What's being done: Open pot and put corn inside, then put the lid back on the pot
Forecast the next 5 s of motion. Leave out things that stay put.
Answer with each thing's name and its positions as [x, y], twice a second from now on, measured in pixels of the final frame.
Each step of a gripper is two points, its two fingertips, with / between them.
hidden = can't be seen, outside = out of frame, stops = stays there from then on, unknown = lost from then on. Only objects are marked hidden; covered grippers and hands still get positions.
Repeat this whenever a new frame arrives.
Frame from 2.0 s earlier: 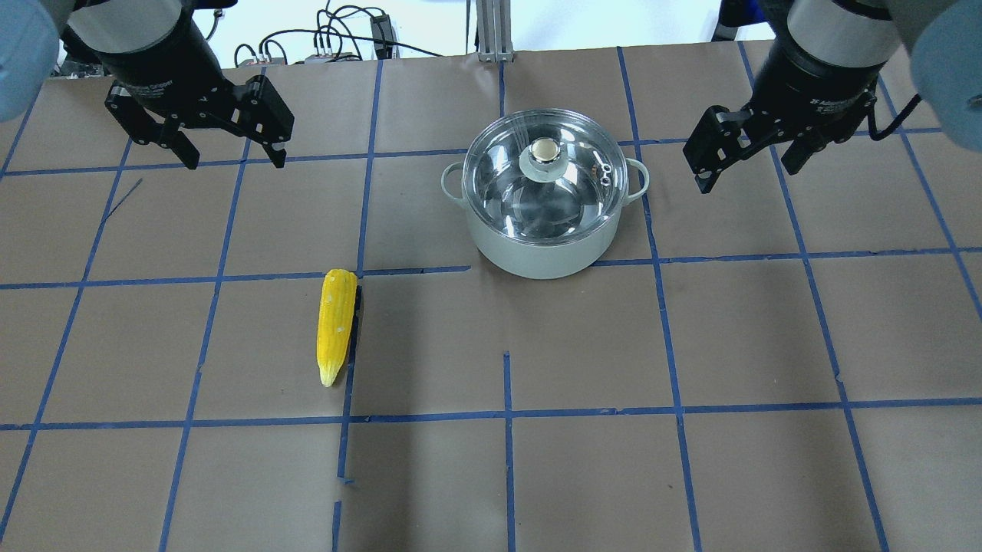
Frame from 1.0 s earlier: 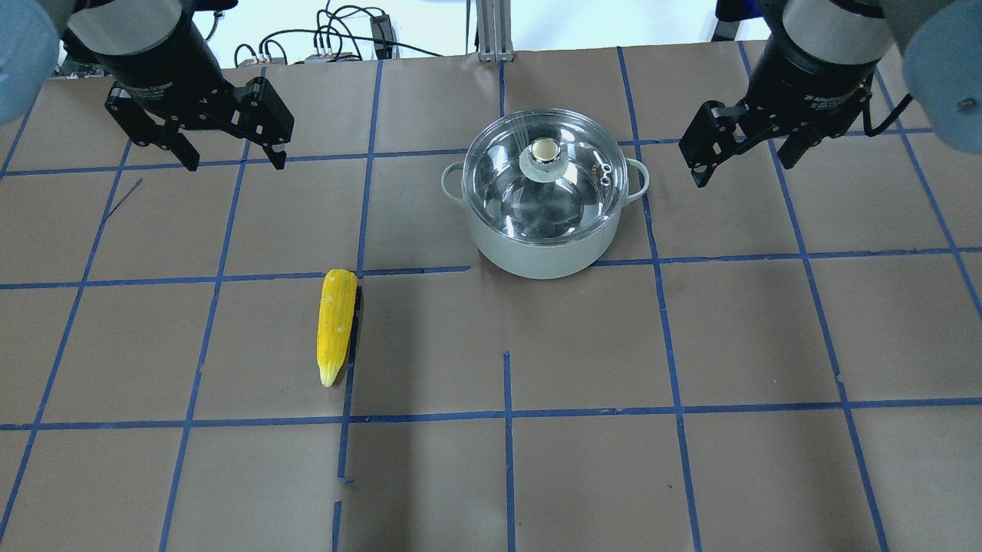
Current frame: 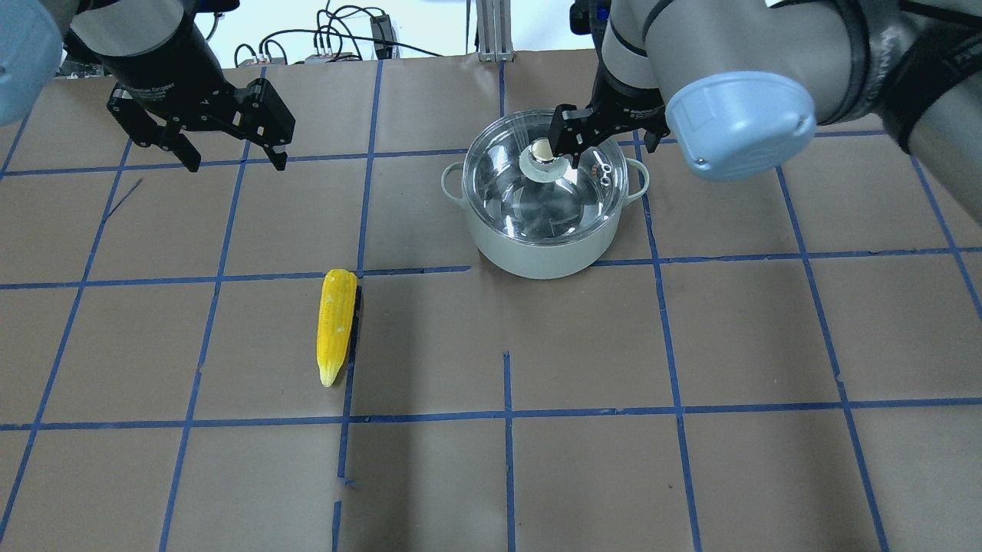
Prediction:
glass pot lid: [545, 175] [545, 175] [545, 175] [545, 175] [545, 175] [545, 175] [545, 175] [545, 175] [546, 171] [549, 164] [604, 143]
robot's left gripper: [197, 161]/[277, 159] [196, 160]/[276, 159] [195, 160]/[275, 160] [195, 160]/[276, 160] [196, 160]/[276, 159] [195, 160]/[275, 159] [195, 160]/[275, 159] [196, 161]/[276, 160] [196, 160]/[276, 159] [193, 156]/[274, 156] [193, 179]/[268, 181]
robot's right gripper: [575, 162]/[644, 148] [533, 159]/[596, 145] [517, 173]/[577, 157] [516, 175]/[574, 160] [515, 173]/[572, 158] [516, 174]/[570, 160] [519, 171]/[566, 158] [521, 162]/[561, 151] [526, 162]/[557, 153] [530, 153]/[562, 144] [568, 114]/[602, 103]

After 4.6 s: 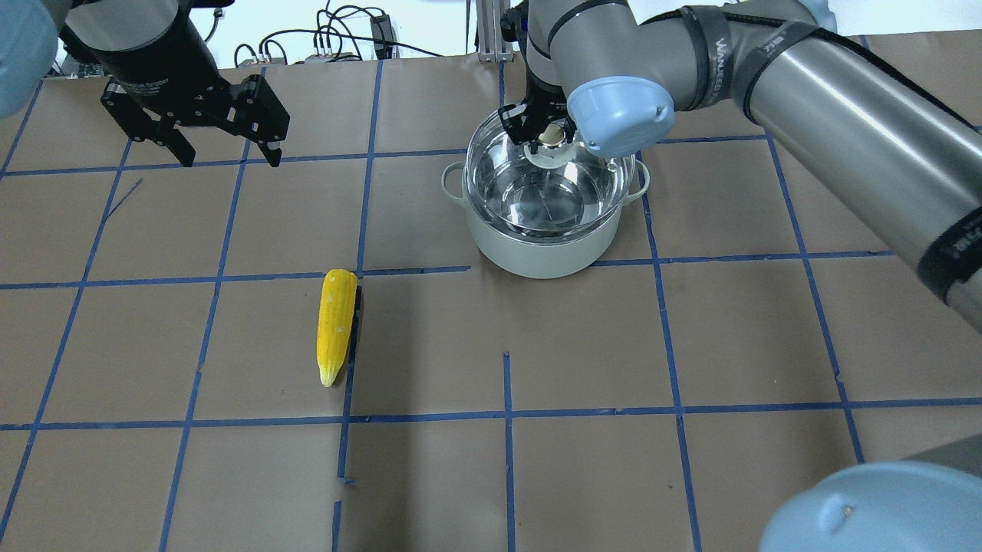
glass pot lid: [549, 163] [622, 136] [695, 109] [759, 88] [759, 105] [759, 122] [760, 130] [761, 136] [761, 138] [761, 125] [760, 118]
yellow corn cob: [336, 325] [336, 325] [336, 325] [336, 325] [333, 322] [330, 319] [383, 271] [451, 210] [508, 164] [525, 179] [529, 185]
robot's left gripper: [191, 156]/[272, 155] [199, 193]/[271, 194] [250, 246]/[308, 247] [284, 288]/[337, 287] [303, 294]/[353, 292] [315, 286]/[339, 284] [332, 236]/[348, 232] [400, 154]/[418, 150] [488, 126]/[505, 125] [506, 141]/[522, 141] [505, 149]/[522, 149]
robot's right gripper: [533, 147]/[565, 138] [593, 101]/[627, 90] [692, 66]/[729, 56] [742, 60]/[782, 51] [748, 70]/[790, 61] [741, 92]/[781, 84] [743, 122]/[785, 114] [743, 125]/[784, 117] [742, 112]/[784, 104] [743, 99]/[785, 90] [742, 93]/[784, 84]

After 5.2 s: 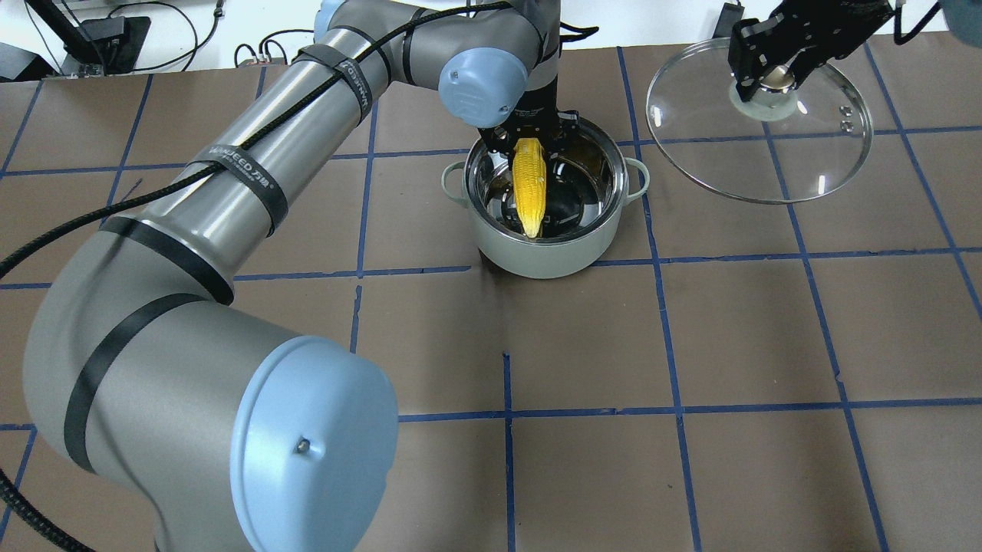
glass pot lid: [758, 120] [753, 124] [732, 132] [683, 136] [632, 142] [600, 151] [574, 159] [549, 167] stops
robot's left gripper: [498, 150]/[527, 150] [483, 144]/[538, 142] [437, 115]/[496, 111] [282, 90]/[355, 89] [178, 116]/[267, 112] [191, 138]/[276, 131] [187, 165]/[272, 158] [171, 168]/[257, 163] [174, 172]/[259, 168] stops
robot's right gripper: [741, 95]/[783, 86] [737, 98]/[778, 89] [721, 109]/[761, 101] [666, 114]/[704, 107] [614, 121]/[650, 115] [572, 135]/[606, 130] [552, 148]/[585, 142] [528, 152]/[561, 146] stops

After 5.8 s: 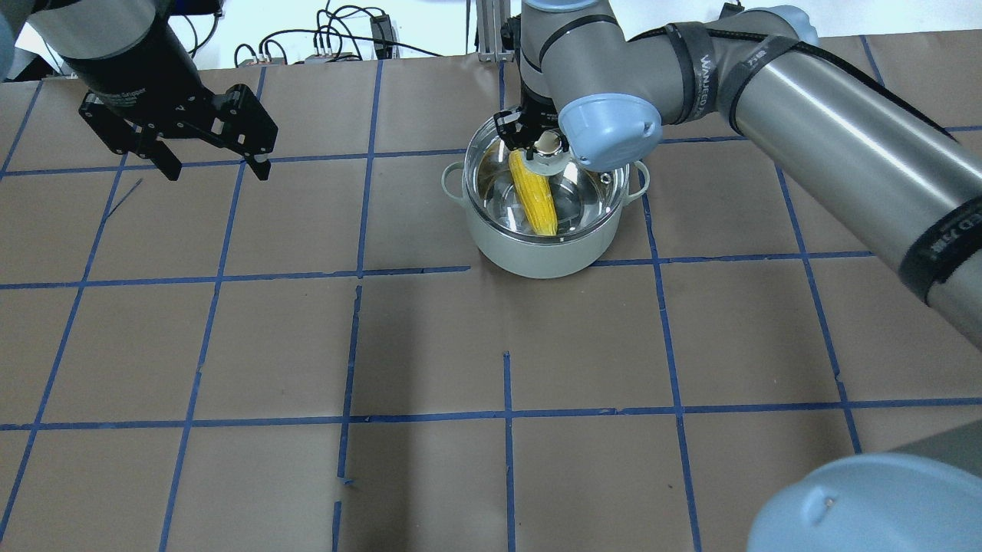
robot's right gripper: [529, 153]/[561, 147] [529, 154]/[561, 147] [528, 156]/[560, 150] [529, 157]/[561, 151] [529, 158]/[561, 151] [529, 160]/[561, 154] [526, 157]/[568, 148] [535, 124]/[586, 115] [607, 91]/[663, 80] [654, 93]/[711, 79] [684, 124]/[743, 113]

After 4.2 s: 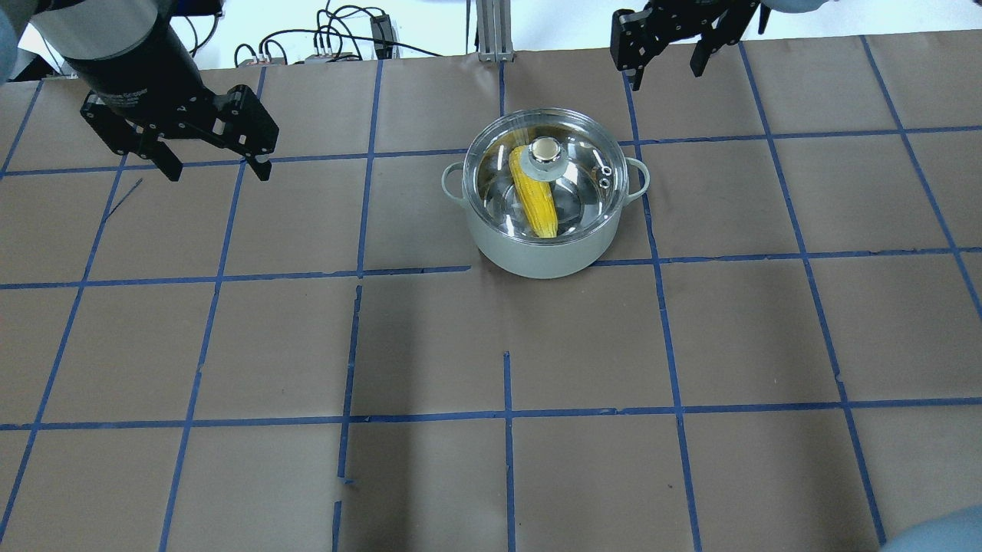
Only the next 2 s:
robot's right gripper: [631, 86]/[689, 74] [664, 103]/[719, 91] [694, 148]/[754, 137] [705, 175]/[772, 163] [715, 172]/[786, 159]

